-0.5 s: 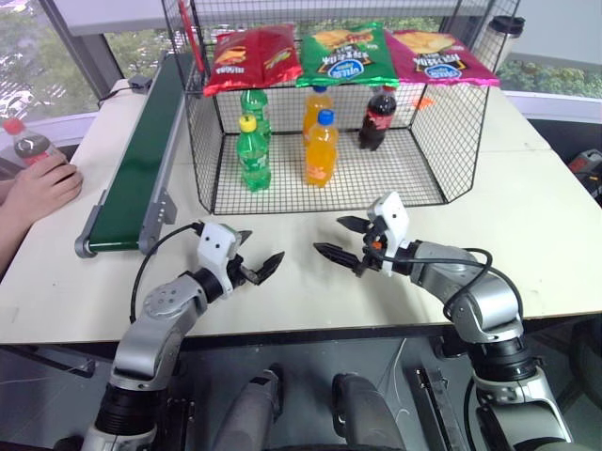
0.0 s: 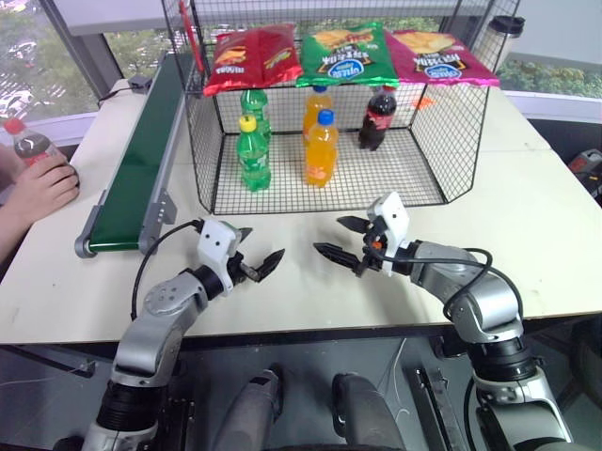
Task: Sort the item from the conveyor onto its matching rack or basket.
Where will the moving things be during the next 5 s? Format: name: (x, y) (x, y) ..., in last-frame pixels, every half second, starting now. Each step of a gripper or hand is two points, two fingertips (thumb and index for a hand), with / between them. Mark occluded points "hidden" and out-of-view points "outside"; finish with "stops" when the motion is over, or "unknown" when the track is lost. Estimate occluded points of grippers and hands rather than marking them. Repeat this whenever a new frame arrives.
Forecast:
cola bottle with red cap: (42, 160) (70, 120) (98, 81) (144, 47) (155, 61) (144, 77) (135, 100) (120, 132) (104, 164) (85, 200) (169, 186)
left gripper: (253, 228)/(285, 249) (237, 219)/(272, 239) (221, 210)/(259, 229) (198, 198)/(238, 215) (139, 195)/(188, 203) (109, 195)/(161, 200) (59, 218)/(113, 210) (82, 210)/(132, 209) (82, 210)/(132, 207) (87, 207)/(135, 205) (166, 197)/(215, 206)
right gripper: (336, 219)/(313, 244) (326, 219)/(307, 250) (316, 220)/(300, 256) (303, 223)/(292, 267) (297, 218)/(285, 262) (298, 198)/(279, 237) (297, 209)/(285, 252) (300, 215)/(290, 258) (303, 221)/(293, 264) (304, 221)/(293, 264) (305, 197)/(290, 239)
human hand: (36, 162)/(65, 157) (63, 119)/(91, 114) (90, 77)/(117, 70) (133, 39)/(158, 34) (126, 76)/(144, 73) (69, 144)/(75, 148) (73, 144)/(77, 148) stops

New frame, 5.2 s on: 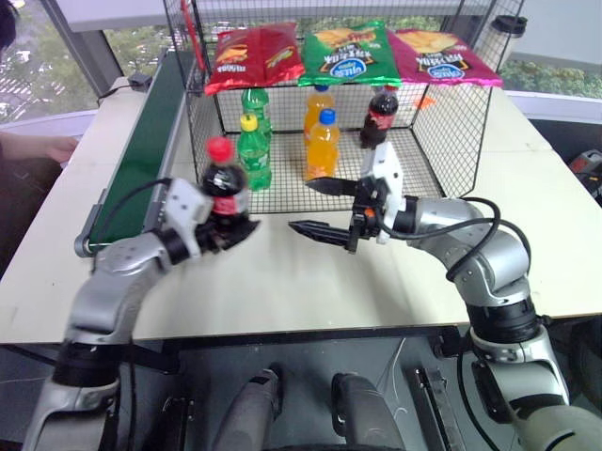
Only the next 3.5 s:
cola bottle with red cap: (226, 193) (267, 206) (309, 220) (327, 195) (355, 170) (382, 159) stops
left gripper: (219, 203)/(262, 221) (260, 215)/(296, 236) (301, 226)/(330, 252) (290, 236)/(314, 266) (279, 235)/(303, 264) (273, 218)/(305, 240) stops
right gripper: (305, 183)/(288, 224) (309, 181)/(293, 211) (312, 179)/(297, 199) (334, 158)/(318, 171) (365, 137)/(347, 144) (395, 126)/(375, 132) (397, 126)/(374, 131) (403, 126)/(372, 134)

